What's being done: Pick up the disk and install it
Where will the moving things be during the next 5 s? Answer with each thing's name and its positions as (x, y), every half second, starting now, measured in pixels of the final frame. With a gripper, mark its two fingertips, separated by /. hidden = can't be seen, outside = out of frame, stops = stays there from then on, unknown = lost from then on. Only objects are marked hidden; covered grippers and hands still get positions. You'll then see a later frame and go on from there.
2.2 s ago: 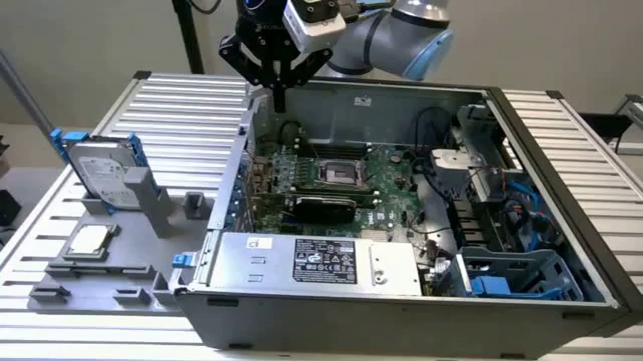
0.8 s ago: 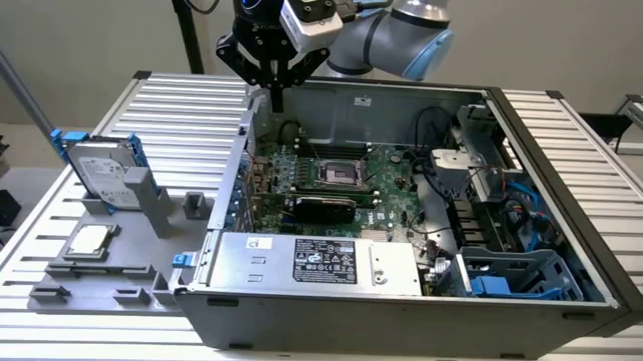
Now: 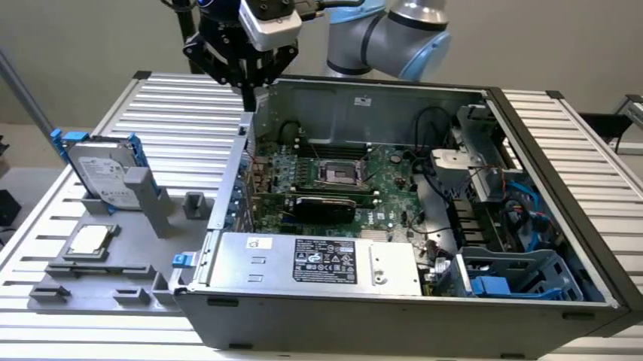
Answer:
gripper: (249, 108)/(248, 108) (232, 108)/(231, 108) (215, 106)/(214, 106) (198, 104)/(198, 104) (181, 101)/(181, 101) (166, 99)/(165, 99) (150, 97)/(149, 97) (134, 96)/(134, 96) (116, 97)/(116, 97) (100, 98)/(99, 98) (83, 99)/(83, 99)

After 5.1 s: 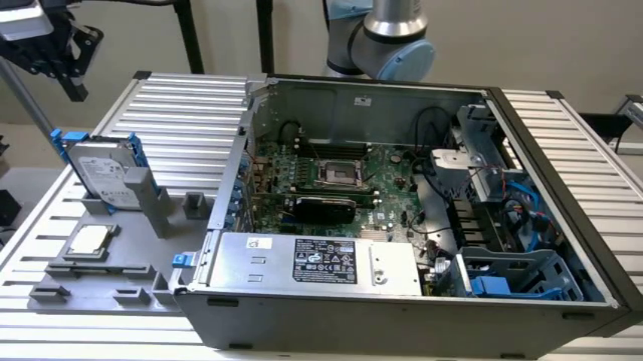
gripper: (80, 99)/(79, 99) (70, 100)/(70, 100) (66, 103)/(66, 103) (63, 106)/(62, 106) stops

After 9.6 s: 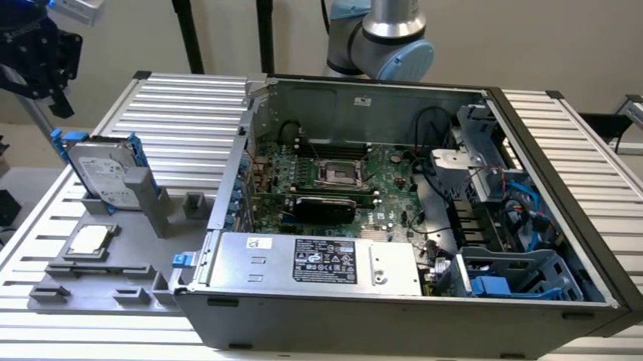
gripper: (66, 115)/(65, 116) (66, 117)/(66, 117) (67, 118)/(67, 118) (67, 119)/(67, 119) (66, 119)/(65, 119) (64, 119)/(63, 120) (68, 114)/(59, 126) (72, 111)/(61, 127) (73, 117)/(62, 133) (76, 119)/(63, 139) (81, 124)/(67, 144)

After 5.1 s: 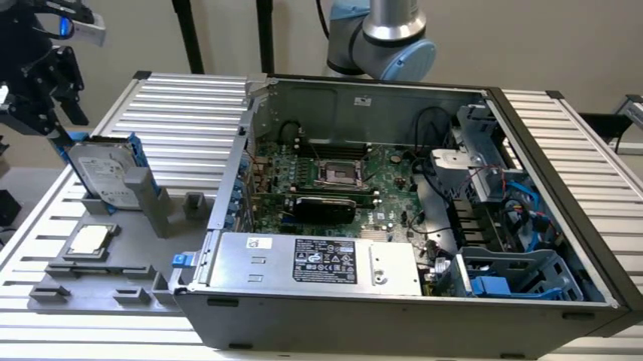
gripper: (82, 125)/(68, 145) (86, 130)/(72, 150) (89, 135)/(75, 155) (92, 140)/(78, 159) (92, 143)/(79, 162) (91, 144)/(78, 163) (92, 144)/(80, 163) stops

